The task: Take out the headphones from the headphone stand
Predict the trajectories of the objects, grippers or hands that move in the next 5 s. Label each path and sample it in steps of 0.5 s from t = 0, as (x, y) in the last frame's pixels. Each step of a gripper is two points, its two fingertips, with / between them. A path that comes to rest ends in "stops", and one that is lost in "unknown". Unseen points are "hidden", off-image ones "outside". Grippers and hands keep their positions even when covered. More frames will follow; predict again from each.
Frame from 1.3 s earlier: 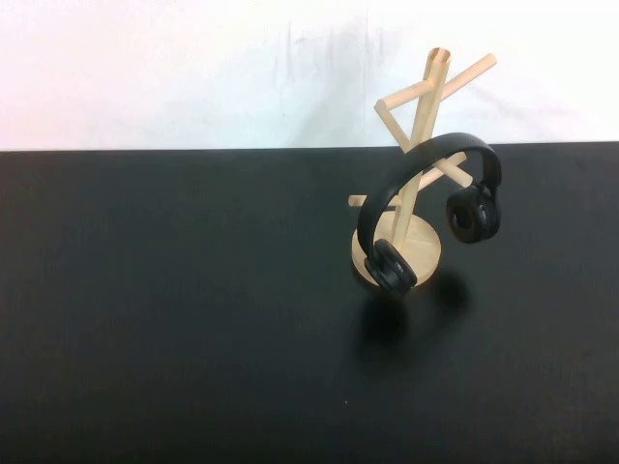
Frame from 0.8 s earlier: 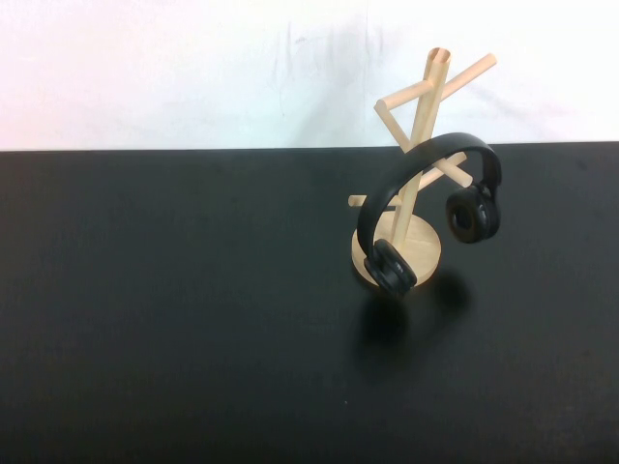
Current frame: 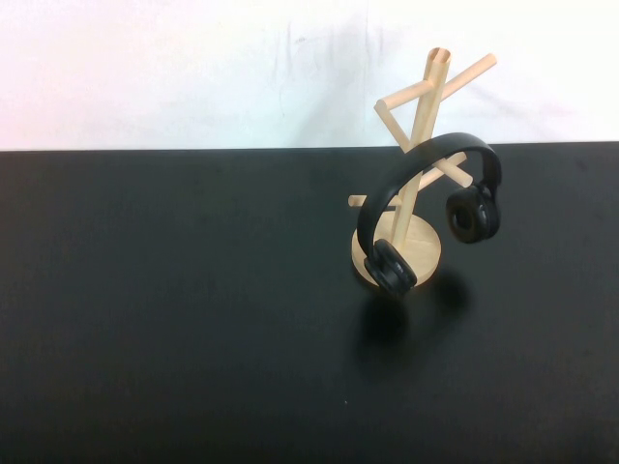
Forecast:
black headphones: (429, 212) (429, 212) (429, 212) (429, 212) (429, 212) (429, 212) (434, 213) (444, 217) (482, 242) (560, 300) (560, 298)
robot gripper: outside outside outside outside outside outside (510, 232)/(515, 127) (492, 224)/(487, 127) (514, 238)/(507, 149) (597, 287)/(600, 206) (585, 275)/(590, 198)

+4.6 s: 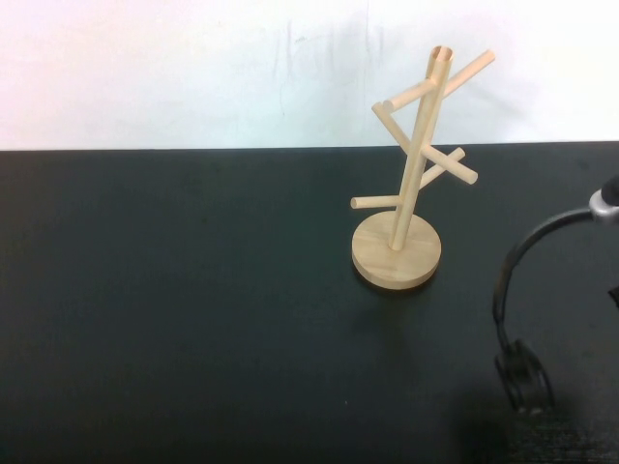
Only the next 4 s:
black headphones: (575, 311) (556, 295) (552, 304) stops
robot gripper: (613, 297)/(617, 218) (578, 270)/(583, 193) (592, 256)/(585, 184) outside outside outside outside outside outside

